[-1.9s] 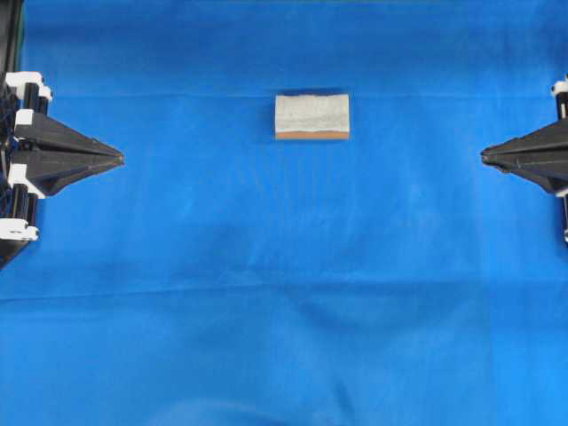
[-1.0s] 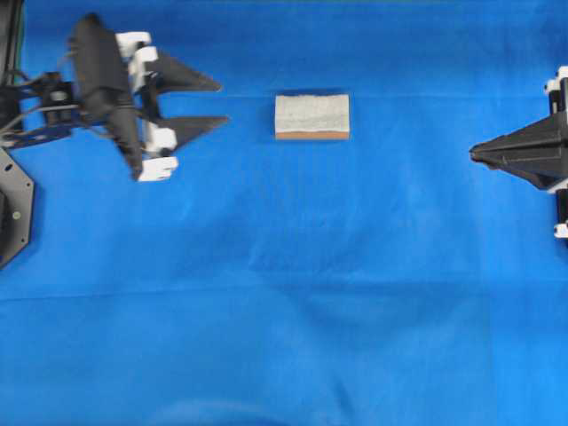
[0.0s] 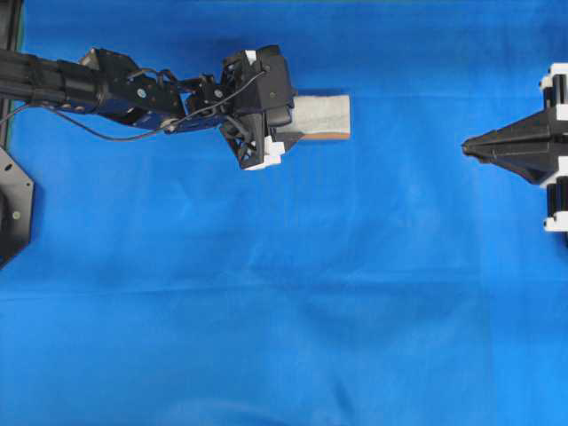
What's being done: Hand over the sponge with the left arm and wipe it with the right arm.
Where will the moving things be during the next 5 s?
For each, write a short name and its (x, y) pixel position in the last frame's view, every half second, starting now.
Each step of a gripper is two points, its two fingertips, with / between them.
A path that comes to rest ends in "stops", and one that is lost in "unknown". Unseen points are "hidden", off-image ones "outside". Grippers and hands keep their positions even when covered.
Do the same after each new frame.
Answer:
grey and orange sponge: (312, 116) (310, 115) (308, 115) (303, 177) (300, 181) (300, 182) (300, 182) (299, 182) (295, 183) (297, 181) (301, 177)
robot's left gripper: (300, 88)/(309, 143) (298, 102)/(302, 129) (297, 105)/(302, 130) (290, 164)/(292, 192) (288, 167)/(290, 196) (288, 167)/(290, 195) (288, 167)/(290, 195) (288, 169)/(289, 194) (291, 158)/(294, 206) (249, 158)/(247, 227) (211, 153)/(206, 225)
robot's right gripper: (472, 158)/(471, 138) (471, 158)/(471, 138) (469, 155)/(469, 135) (466, 155)/(466, 135) (427, 163)/(427, 143) (365, 206)/(364, 135) (316, 213)/(316, 146) (307, 214)/(307, 152) (309, 196)/(308, 170) (314, 193)/(314, 166) (318, 193)/(318, 167)

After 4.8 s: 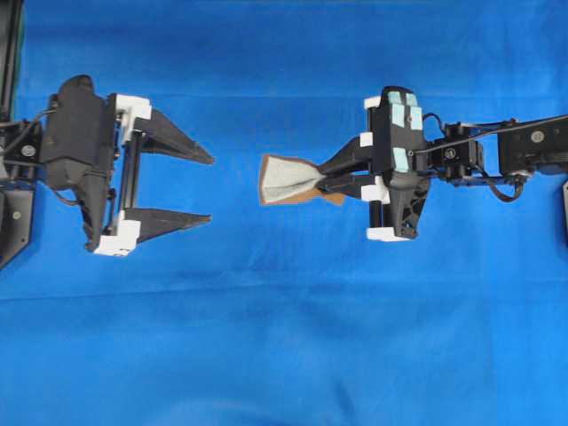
grey and orange sponge: (300, 180) (304, 171) (308, 161) (310, 160) (307, 191) (304, 222) (305, 211) (314, 142) (306, 179) (303, 261) (303, 228)
robot's right gripper: (318, 193)/(318, 167) (316, 206)/(316, 182) (319, 214)/(319, 192) (328, 141)/(334, 121) (323, 172)/(327, 151) (322, 256)/(322, 234) (321, 243)/(321, 221) (329, 148)/(334, 128) (319, 205)/(321, 184) (320, 290)/(318, 267) (318, 228)/(319, 206)

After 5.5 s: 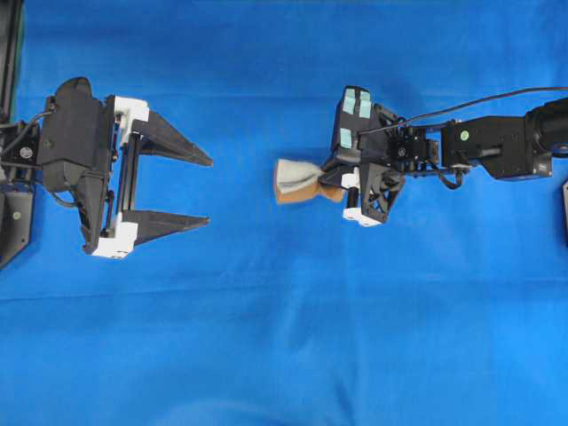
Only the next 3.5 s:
robot's left gripper: (211, 156)/(206, 227) (212, 156)/(206, 227) (212, 156)/(206, 228) (211, 156)/(205, 228) (211, 156)/(205, 228) (211, 157)/(205, 228) (187, 152)/(180, 225) (119, 152)/(108, 224)
robot's right gripper: (323, 181)/(327, 161) (321, 190)/(325, 164) (318, 212)/(323, 159) (322, 202)/(327, 144) (344, 194)/(346, 125) (359, 192)/(362, 122) (404, 184)/(406, 111) (499, 180)/(502, 106)

